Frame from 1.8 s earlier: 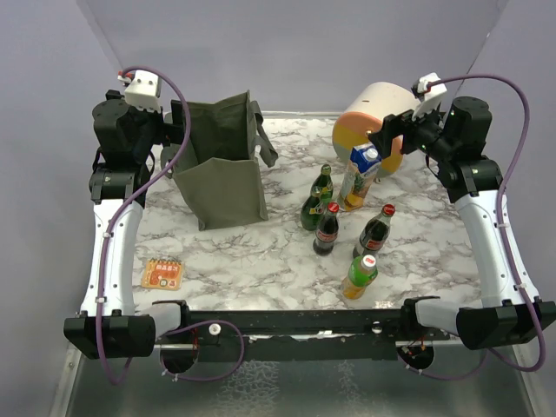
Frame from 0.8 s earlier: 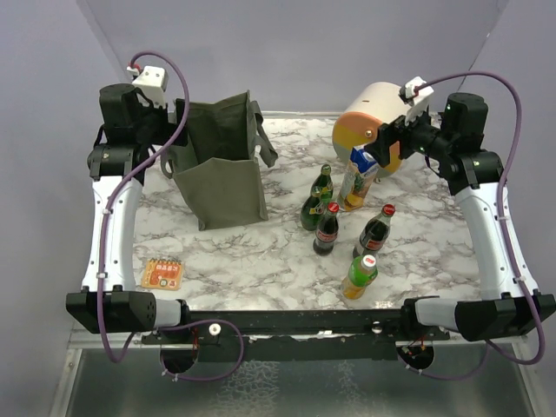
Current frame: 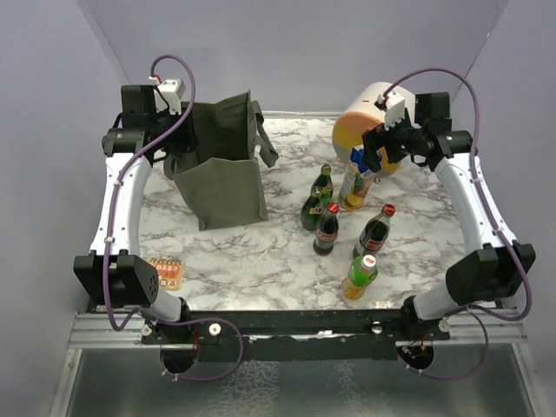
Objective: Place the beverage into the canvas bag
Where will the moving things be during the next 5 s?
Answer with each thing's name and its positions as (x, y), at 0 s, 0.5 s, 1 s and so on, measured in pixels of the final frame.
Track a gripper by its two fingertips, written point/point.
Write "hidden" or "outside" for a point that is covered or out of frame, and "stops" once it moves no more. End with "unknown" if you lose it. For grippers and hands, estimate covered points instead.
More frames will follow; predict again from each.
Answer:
olive canvas bag: (222, 165) (230, 172) (237, 182) (240, 189) stops
juice carton with blue top: (359, 178) (359, 178) (359, 178) (359, 178) (358, 178) (358, 177) (359, 166) (335, 122) (292, 97) (265, 96) (249, 138)
robot's left gripper: (184, 141)/(198, 142) (204, 153)/(206, 154) (214, 173)/(216, 174) (208, 181)/(224, 183) (176, 162)/(205, 164) (163, 149)/(195, 152) (165, 145)/(195, 148) (169, 134)/(197, 140) (171, 135)/(196, 141) (173, 136)/(195, 141) (176, 135)/(195, 139)
robot's right gripper: (361, 161)/(386, 145) (357, 166)/(381, 153) (355, 165)/(377, 153) (353, 166)/(374, 155) (355, 163)/(371, 154) (354, 161)/(368, 153) (357, 153)/(370, 145) (342, 97)/(357, 86) (295, 78)/(308, 63) (269, 79)/(281, 60) (245, 120)/(255, 105)

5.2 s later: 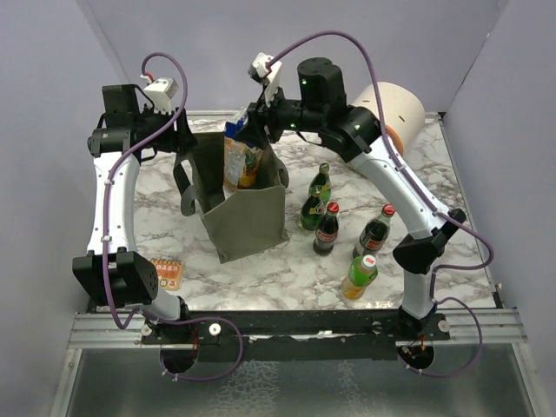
juice carton with blue top: (242, 155) (231, 174) (224, 183) stops
robot's right gripper: (234, 134)/(243, 119) (218, 162)/(227, 150) (214, 171)/(223, 159) (210, 177)/(218, 165) (209, 179)/(216, 165) (207, 179)/(217, 163) (201, 173)/(214, 150) (201, 166)/(215, 139) (258, 134)/(276, 104) (318, 181)/(335, 155) (344, 204)/(361, 178)

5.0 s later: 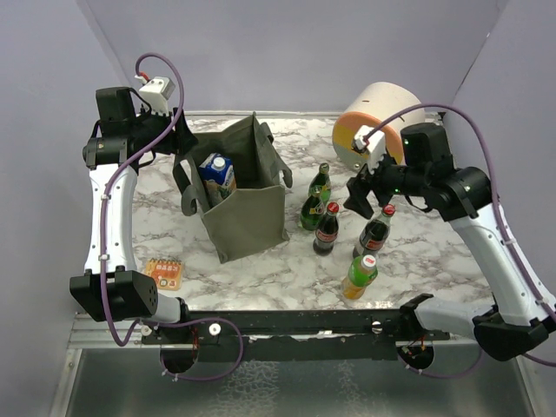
green-labelled bottle of amber drink: (359, 277) (359, 277) (359, 277) (359, 277) (359, 277) (358, 277) (358, 276) (352, 266) (324, 236) (293, 191) (264, 148)
robot's right gripper: (344, 204)/(362, 178) (350, 214)/(363, 187) (365, 253)/(367, 220) (368, 272)/(368, 246) (367, 274)/(366, 255) (364, 274)/(362, 255) (363, 271)/(361, 255) (359, 258)/(359, 248) (332, 221)/(332, 211) (306, 172)/(307, 160) (274, 117)/(275, 106)

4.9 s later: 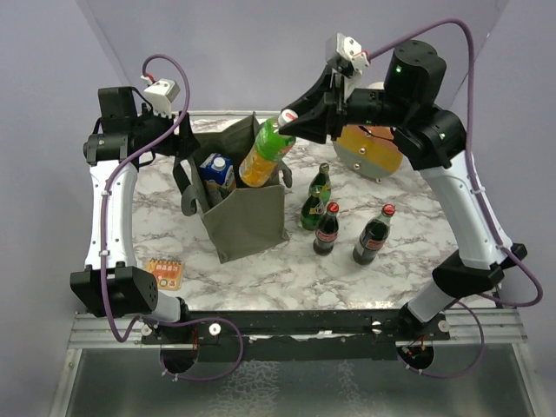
green-labelled bottle of amber drink: (267, 150) (252, 139) (245, 155) (246, 169) (247, 175) stops
robot's left gripper: (178, 138)/(199, 144) (178, 138)/(199, 144) (181, 138)/(201, 143) (184, 135)/(202, 140) stops
robot's right gripper: (280, 125)/(281, 114) (252, 110)/(255, 100) (238, 132)/(241, 123) (236, 153)/(238, 145) (236, 162)/(238, 154) (237, 163)/(239, 156) (237, 167)/(240, 153) (234, 163)/(239, 143) (240, 141)/(247, 118) (285, 151)/(295, 128) (320, 198)/(331, 170)

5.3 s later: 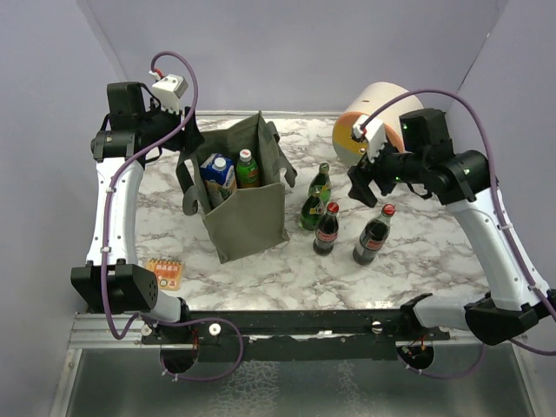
cola bottle with red cap: (373, 236) (373, 236) (373, 236) (373, 236) (374, 224) (372, 171) (352, 133) (298, 106) (271, 113) (258, 136) (240, 157)
robot's right gripper: (349, 194)/(365, 170) (371, 218)/(389, 196) (375, 228)/(388, 213) (377, 220)/(384, 212) (380, 210)/(386, 203) (377, 152)/(385, 144) (355, 114)/(363, 105) (291, 89)/(298, 78) (252, 96)/(258, 82) (237, 114)/(242, 99) (213, 132)/(218, 118)

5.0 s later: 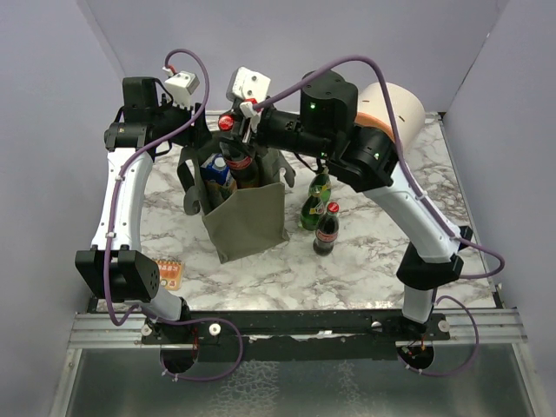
cola bottle with red cap: (240, 157) (222, 181) (228, 185) (228, 192) (227, 199) (227, 205) (227, 208) stops
robot's right gripper: (213, 133)/(218, 119) (201, 159)/(205, 147) (211, 164)/(213, 155) (211, 174)/(211, 165) (209, 187)/(208, 178) (211, 194)/(208, 186) (211, 196)/(209, 187) (211, 195)/(207, 184) (211, 195)/(206, 178) (209, 188)/(203, 167) (244, 139)/(244, 114)

